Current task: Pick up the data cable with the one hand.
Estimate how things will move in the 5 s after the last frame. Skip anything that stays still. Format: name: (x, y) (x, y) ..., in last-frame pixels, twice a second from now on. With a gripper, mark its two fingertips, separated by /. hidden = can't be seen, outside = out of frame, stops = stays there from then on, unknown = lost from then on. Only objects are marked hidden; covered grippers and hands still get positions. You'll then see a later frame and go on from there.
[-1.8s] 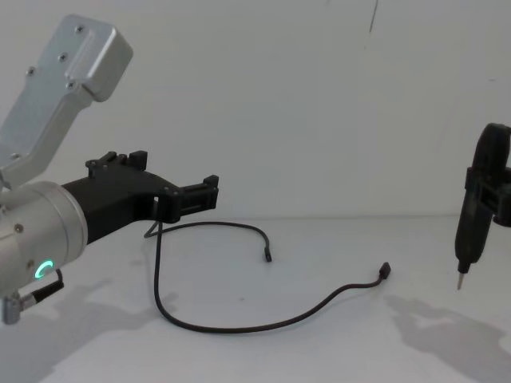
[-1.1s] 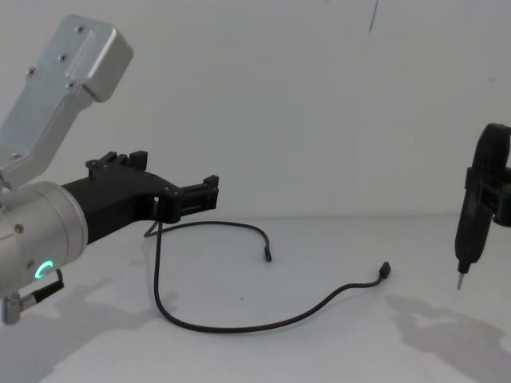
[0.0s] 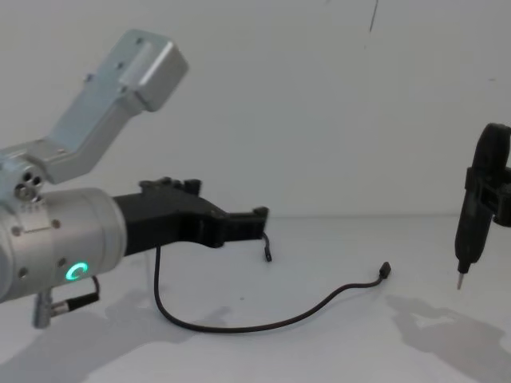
left gripper: (194, 188)/(262, 219) (281, 226)/(356, 257) (350, 229)/(428, 260) (344, 228)/(422, 258) (337, 228)/(416, 256) (330, 228)/(405, 256) (320, 235)/(394, 261) (312, 253)/(385, 279) (314, 271)/(381, 296) (324, 281)/(374, 300) (336, 287)/(355, 294)

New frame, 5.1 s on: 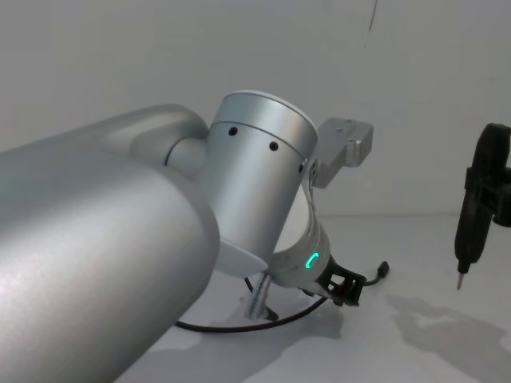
black data cable: (243, 282) (236, 282) (249, 271) (263, 258) (283, 245) (301, 238) (305, 238) stops
black electric screwdriver: (481, 199) (481, 199) (494, 153) (506, 119) (509, 132) hidden hidden hidden hidden hidden hidden
left gripper: (339, 288)/(350, 293) (339, 287)/(345, 290) (349, 262)/(355, 266) (359, 238)/(366, 244) (369, 219)/(377, 226) (374, 206)/(383, 215) (378, 204)/(387, 216) stops
right gripper: (471, 180)/(492, 176) (471, 180)/(492, 176) (491, 125)/(502, 122) (506, 81)/(509, 80) outside outside outside outside outside outside outside

